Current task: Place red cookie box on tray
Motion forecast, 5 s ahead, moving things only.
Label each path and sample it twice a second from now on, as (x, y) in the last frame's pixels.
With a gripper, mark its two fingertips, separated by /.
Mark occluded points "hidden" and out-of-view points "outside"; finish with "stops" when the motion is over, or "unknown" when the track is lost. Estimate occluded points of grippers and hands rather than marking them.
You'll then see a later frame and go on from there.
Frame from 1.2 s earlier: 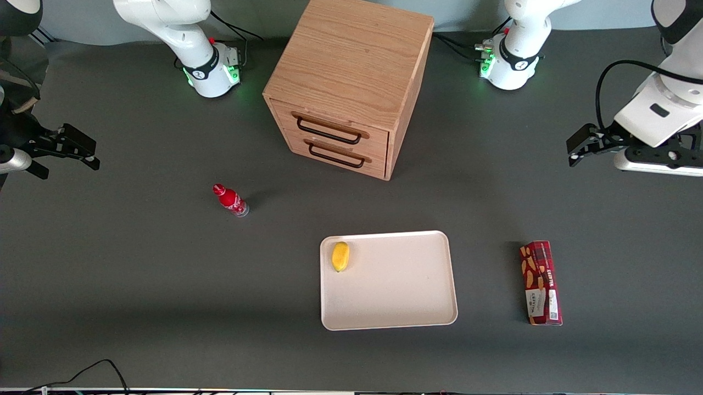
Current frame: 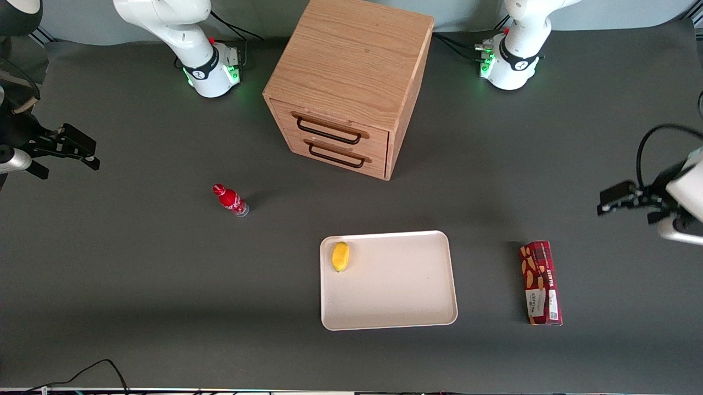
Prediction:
red cookie box: (540, 283) (540, 283) (541, 283) (546, 280) (552, 278) (528, 269) (471, 253) (436, 254) (426, 270) stops
gripper: (599, 209)/(646, 217) (562, 280)/(603, 285) (538, 296)/(573, 300) (532, 298)/(558, 300) (546, 303)/(554, 303) (565, 271)/(573, 272) (472, 243)/(481, 243) (427, 282)/(434, 281) (428, 287)/(435, 287) (426, 290)/(439, 289) (430, 295)/(465, 291)

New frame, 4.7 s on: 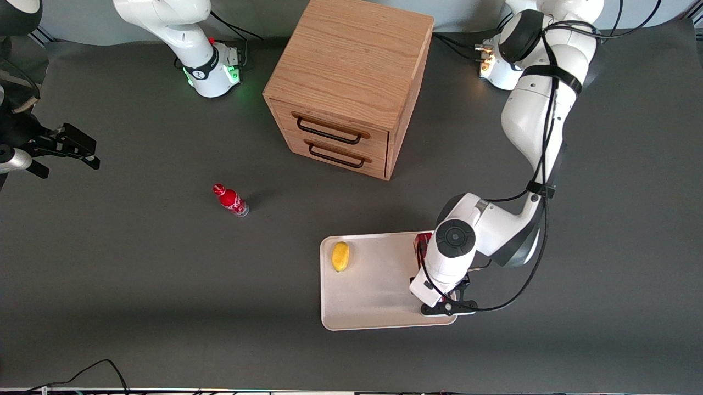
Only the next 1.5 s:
gripper: (423, 294)/(447, 292) (451, 281)/(489, 278) (543, 234)/(591, 238) (572, 187)/(622, 195)

